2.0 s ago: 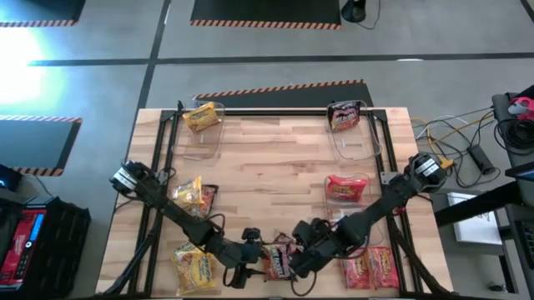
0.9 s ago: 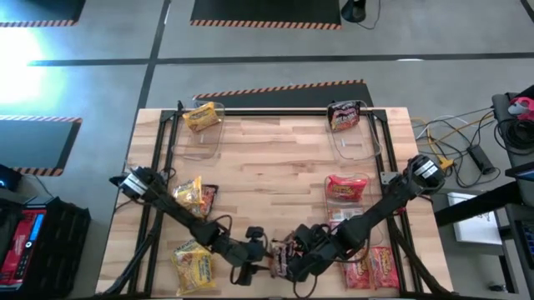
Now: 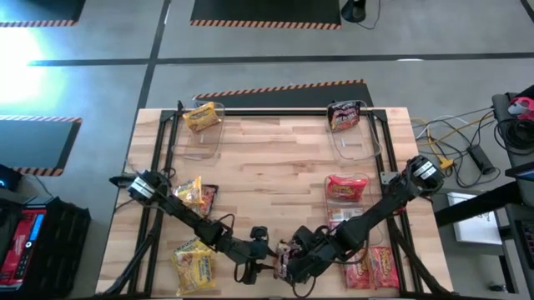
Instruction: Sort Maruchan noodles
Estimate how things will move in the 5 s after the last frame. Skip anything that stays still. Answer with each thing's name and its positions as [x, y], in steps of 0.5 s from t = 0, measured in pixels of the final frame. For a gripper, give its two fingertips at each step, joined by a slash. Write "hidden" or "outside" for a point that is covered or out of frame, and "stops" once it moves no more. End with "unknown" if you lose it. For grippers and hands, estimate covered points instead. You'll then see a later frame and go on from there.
black and pink noodle packet: [285, 260] [288, 262] [290, 263] [289, 263] [289, 262] [287, 264] [285, 271] [285, 270] stops
black fire noodle packet: [298, 250] [299, 251] [302, 251] [302, 251] [302, 251] [304, 252] [313, 259] [315, 263] stops
robot's left gripper: [278, 258]/[276, 268] [278, 258]/[277, 268] [280, 259]/[279, 269] [280, 259]/[279, 269] [281, 259]/[279, 269] [280, 259]/[279, 269] [280, 261]/[279, 266] [280, 262]/[279, 265] [281, 257]/[281, 260] stops
robot's right gripper: [289, 264]/[295, 257] [291, 273]/[297, 266] [300, 266]/[307, 262] [298, 262]/[305, 257] [292, 268]/[300, 263] [287, 269]/[294, 263] [285, 282]/[291, 277] [296, 272]/[301, 263] [296, 269]/[297, 256] [299, 258]/[297, 246] [295, 267]/[292, 255]

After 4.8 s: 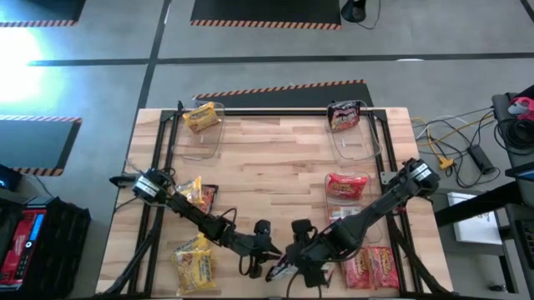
black and pink noodle packet: [282, 268] [282, 268] [282, 271] [279, 270] [283, 234] [287, 198] [309, 141] [339, 111] [355, 117] [353, 119] [349, 120]
robot's left gripper: [282, 254]/[282, 257] [282, 255]/[282, 257] [282, 255]/[282, 257] [282, 251]/[282, 254] [279, 235]/[279, 238] [276, 222]/[276, 225] [284, 199]/[285, 201] [292, 166]/[293, 168] [292, 160]/[293, 162] [288, 173]/[288, 175] [278, 177]/[278, 179]
robot's right gripper: [295, 264]/[292, 251] [293, 265]/[290, 253] [292, 269]/[288, 257] [291, 267]/[290, 264] [295, 247]/[294, 244] [300, 193]/[300, 191] [320, 146]/[322, 145] [343, 117]/[345, 117] [353, 131]/[355, 132] [352, 131]/[354, 132] [341, 131]/[343, 133]

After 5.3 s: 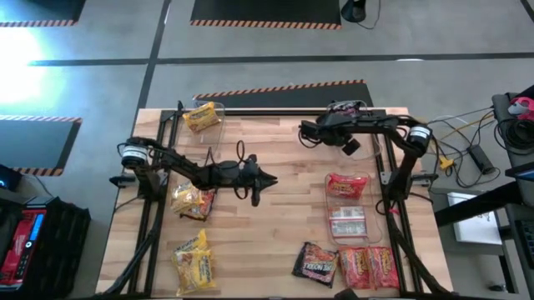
black fire noodle packet: [315, 264] [315, 264] [315, 264] [315, 264] [315, 264] [311, 257] [295, 228] [287, 214] stops
robot's left gripper: [277, 179]/[278, 181] [277, 180]/[278, 182] [276, 204]/[276, 206] [278, 236]/[277, 239] [274, 248]/[273, 251] [274, 249]/[273, 251] [271, 253]/[270, 255] [268, 241]/[268, 244] [271, 222]/[272, 224] [270, 218]/[271, 222] [266, 215]/[268, 222]
robot's right gripper: [339, 128]/[344, 132] [327, 107]/[335, 109] [296, 169]/[302, 163] [308, 240]/[313, 232] [317, 264]/[322, 257] [314, 271]/[317, 265] [294, 239]/[297, 233] [281, 210]/[283, 204] [305, 216]/[305, 211] stops

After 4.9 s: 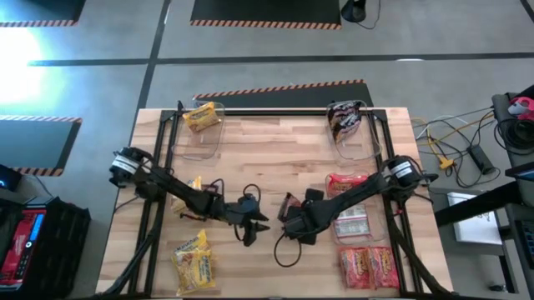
black fire noodle packet: [291, 209] [275, 214] [266, 206] [263, 197] [260, 191] [258, 186] [258, 184] [258, 182] [261, 185] [265, 192] [267, 203]
robot's left gripper: [268, 219]/[270, 226] [262, 213]/[264, 218] [253, 204]/[255, 209] [248, 203]/[251, 206] [244, 204]/[247, 207] [241, 199]/[246, 200] [244, 189]/[248, 190] [253, 183]/[258, 186] [257, 184]/[260, 186] [259, 189]/[261, 192] [264, 204]/[265, 209]
robot's right gripper: [306, 216]/[306, 214] [291, 217]/[291, 215] [284, 208]/[285, 207] [281, 198]/[282, 197] [283, 191]/[284, 190] [276, 189]/[276, 188] [274, 189]/[275, 188] [272, 192]/[273, 191] [269, 202]/[269, 200] [274, 209]/[275, 204] [282, 204]/[283, 197]

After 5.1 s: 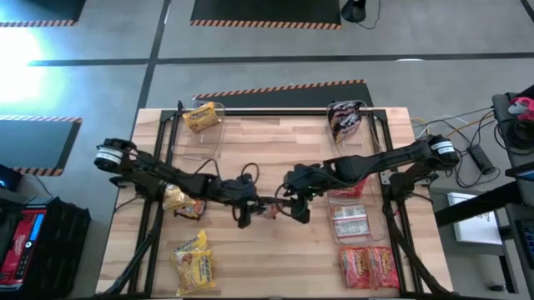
black fire noodle packet: [267, 206] [273, 208] [275, 204] [278, 200] [278, 199] [280, 198] [288, 193] [281, 176] [274, 174] [275, 177] [275, 179]
robot's left gripper: [266, 202]/[266, 208] [270, 203]/[269, 209] [274, 200]/[273, 206] [277, 195]/[277, 201] [278, 195]/[277, 200] [278, 193]/[277, 200] [267, 184]/[267, 194] [266, 178]/[267, 189] [265, 168]/[267, 179] [270, 171]/[271, 185] [275, 166]/[276, 184]
robot's right gripper: [283, 204]/[284, 197] [284, 207]/[284, 196] [277, 205]/[276, 193] [279, 205]/[279, 194] [280, 207]/[280, 197] [282, 204]/[282, 199] [292, 197]/[293, 191] [290, 180]/[290, 174] [282, 178]/[282, 171] [286, 177]/[285, 170] [285, 181]/[284, 174]

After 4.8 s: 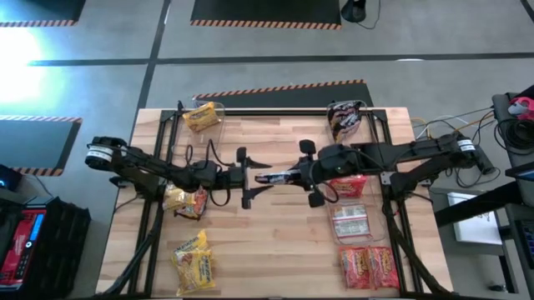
black fire noodle packet: [276, 178] [274, 181] [275, 181] [277, 181] [282, 184] [282, 189] [289, 185] [295, 181] [302, 178] [332, 144] [350, 133]
robot's left gripper: [272, 167]/[274, 184] [277, 168]/[278, 186] [277, 175]/[278, 185] [277, 178]/[277, 185] [279, 185]/[279, 190] [280, 188]/[280, 194] [280, 187]/[280, 193] [281, 187]/[281, 193] [281, 180]/[282, 191] stops
robot's right gripper: [286, 182]/[285, 175] [284, 185]/[282, 178] [285, 185]/[283, 177] [301, 181]/[300, 169] [297, 186]/[297, 176] [289, 189]/[289, 179] [285, 196]/[285, 187] [286, 193]/[286, 188] [302, 180]/[302, 175] [327, 140]/[328, 135] [350, 132]/[351, 128]

